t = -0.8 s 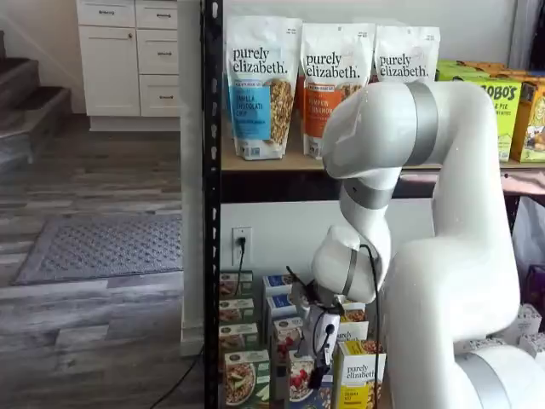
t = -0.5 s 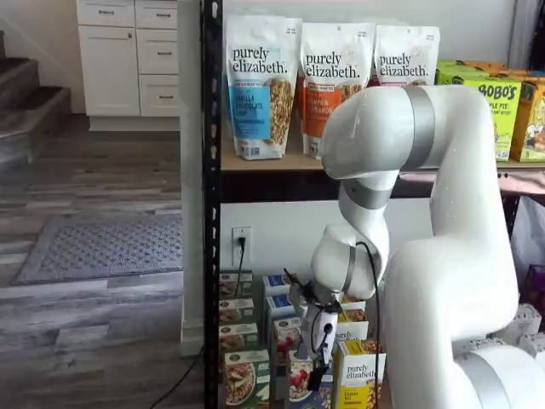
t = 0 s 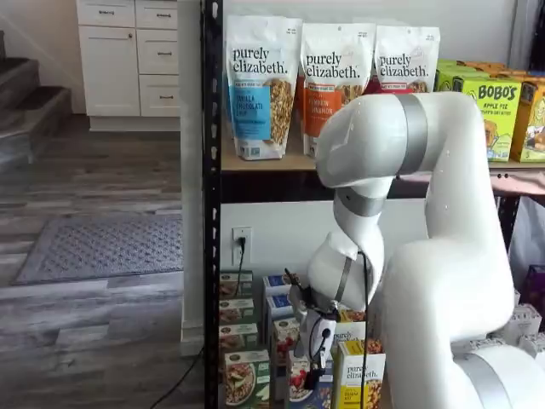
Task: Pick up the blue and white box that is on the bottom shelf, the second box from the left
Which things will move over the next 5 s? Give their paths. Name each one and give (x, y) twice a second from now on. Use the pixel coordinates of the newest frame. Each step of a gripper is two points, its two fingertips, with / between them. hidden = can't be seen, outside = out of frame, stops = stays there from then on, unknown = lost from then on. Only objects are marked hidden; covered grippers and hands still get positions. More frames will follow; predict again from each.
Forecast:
robot gripper: (309, 389)/(307, 377) (308, 383)/(306, 373) (307, 376)/(305, 366) (306, 372)/(304, 363) (306, 375)/(304, 366) (307, 379)/(306, 370) (309, 384)/(306, 373) (309, 386)/(307, 376) stops

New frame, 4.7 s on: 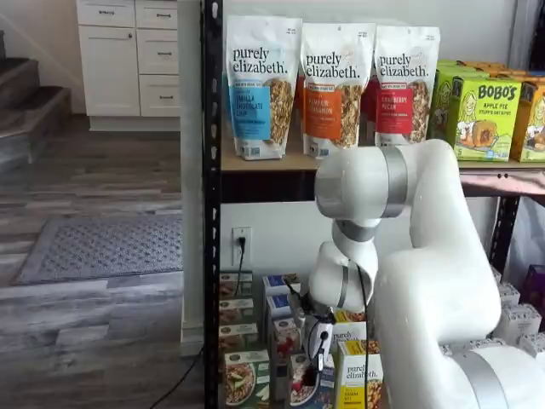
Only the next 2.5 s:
blue and white oatmeal box: (312, 390) (315, 392) (318, 394) (322, 396) (330, 399) (338, 393)
robot gripper: (309, 385)/(307, 377) (312, 387)/(310, 378) (315, 389)/(313, 380) (319, 393)/(317, 383) (326, 395)/(324, 385) (335, 385)/(331, 376)

